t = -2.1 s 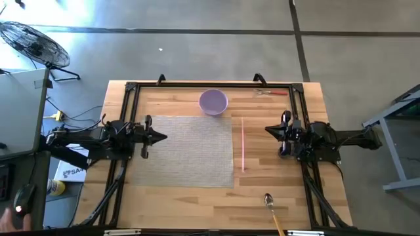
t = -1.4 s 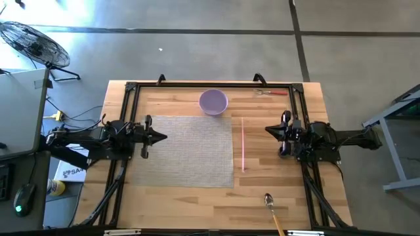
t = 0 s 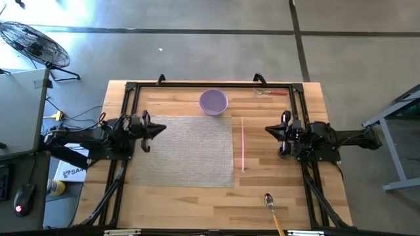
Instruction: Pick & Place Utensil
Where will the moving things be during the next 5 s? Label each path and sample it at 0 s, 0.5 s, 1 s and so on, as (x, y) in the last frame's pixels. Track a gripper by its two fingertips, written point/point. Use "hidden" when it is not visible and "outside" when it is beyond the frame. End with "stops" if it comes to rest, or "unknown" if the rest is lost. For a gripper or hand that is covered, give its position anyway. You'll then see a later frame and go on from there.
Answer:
purple bowl: (213, 102) (213, 102) (213, 102) (213, 102) (213, 102) (213, 102) (213, 102) (214, 102) (215, 103) (212, 109) (197, 119)
robot's left gripper: (166, 127)/(166, 128) (177, 125)/(177, 125) (197, 126)/(197, 126) (209, 113)/(210, 115) (217, 104)/(218, 114) (218, 105)/(219, 115) (217, 106)/(219, 115) (218, 112)/(218, 115) (218, 116)/(218, 116) (216, 118)/(216, 119) (200, 130)/(200, 130)

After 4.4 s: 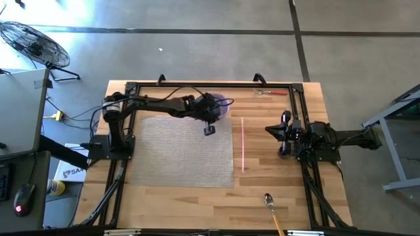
purple bowl: (215, 107) (201, 116) (181, 131) (181, 136) (181, 141) (180, 144) stops
robot's left gripper: (218, 118)/(218, 119) (205, 128)/(205, 128) (188, 144)/(188, 144) (183, 151)/(183, 152) (184, 157)/(184, 157) (184, 156)/(184, 159) (182, 152)/(183, 159) (169, 148)/(170, 155) (176, 154)/(177, 162) (176, 148)/(178, 156) (183, 132)/(186, 139)

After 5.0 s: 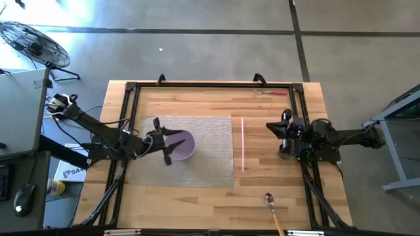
gray translucent cup: (287, 148) (287, 148) (287, 148) (287, 148) (286, 148) (279, 145) (270, 143) (269, 143) (269, 142) (269, 142) (261, 139)
robot's right gripper: (266, 125)/(266, 125) (267, 120)/(267, 119) (260, 125)/(260, 124) (286, 144)/(286, 143) (287, 146)/(288, 146) (275, 141)/(276, 141) (272, 138)/(272, 138) (284, 160)/(288, 157) (273, 165)/(284, 156) (266, 154)/(277, 143) (256, 147)/(265, 136)

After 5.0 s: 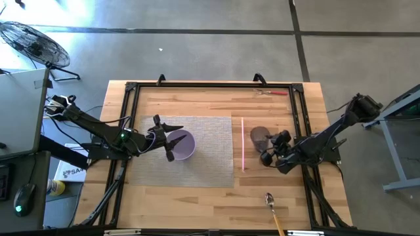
gray translucent cup: (261, 139) (252, 136) (247, 140) (243, 144) (242, 144) (241, 141) (230, 121) (222, 117) stops
pink straw: (243, 145) (210, 153) stops
robot's right gripper: (256, 147)/(265, 136) (254, 148)/(262, 137) (253, 147)/(261, 138) (237, 148)/(246, 136) (237, 152)/(247, 139) (236, 147)/(244, 135) (227, 128)/(237, 116) (216, 123)/(226, 112) (215, 120)/(225, 111) (214, 123)/(224, 113) (218, 128)/(228, 116)

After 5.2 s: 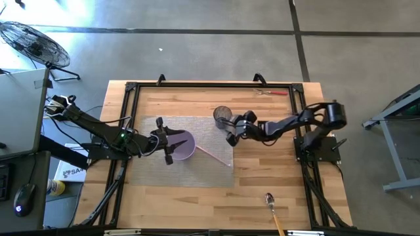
pink straw: (209, 153) (209, 153) (209, 153) (209, 153) (209, 153) (214, 146) (221, 138) (234, 121) (246, 109) stops
robot's right gripper: (225, 131)/(234, 119) (232, 151)/(240, 138) (209, 160)/(214, 149) (210, 158)/(212, 152) (211, 158)/(212, 155) (212, 156)/(212, 156) (227, 149)/(227, 149) (246, 113)/(246, 113) (258, 105)/(258, 105) (253, 109)/(253, 108) (252, 110)/(252, 108)

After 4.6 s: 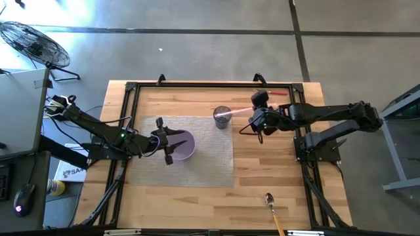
pink straw: (246, 110) (244, 110) (239, 111) stops
spoon with orange handle: (275, 216) (275, 216) (275, 216) (275, 216) (275, 216) (275, 216) (275, 216) (275, 216) (277, 216) (268, 209) (256, 200)
robot's right gripper: (254, 109)/(253, 108) (249, 111)/(248, 109) (244, 108)/(244, 106) (241, 114)/(242, 112) (241, 164)/(241, 164) (264, 211)/(265, 211) (275, 223)/(279, 220) (273, 219)/(278, 216) (275, 219)/(278, 216) (273, 216)/(275, 214) (264, 209)/(266, 208)

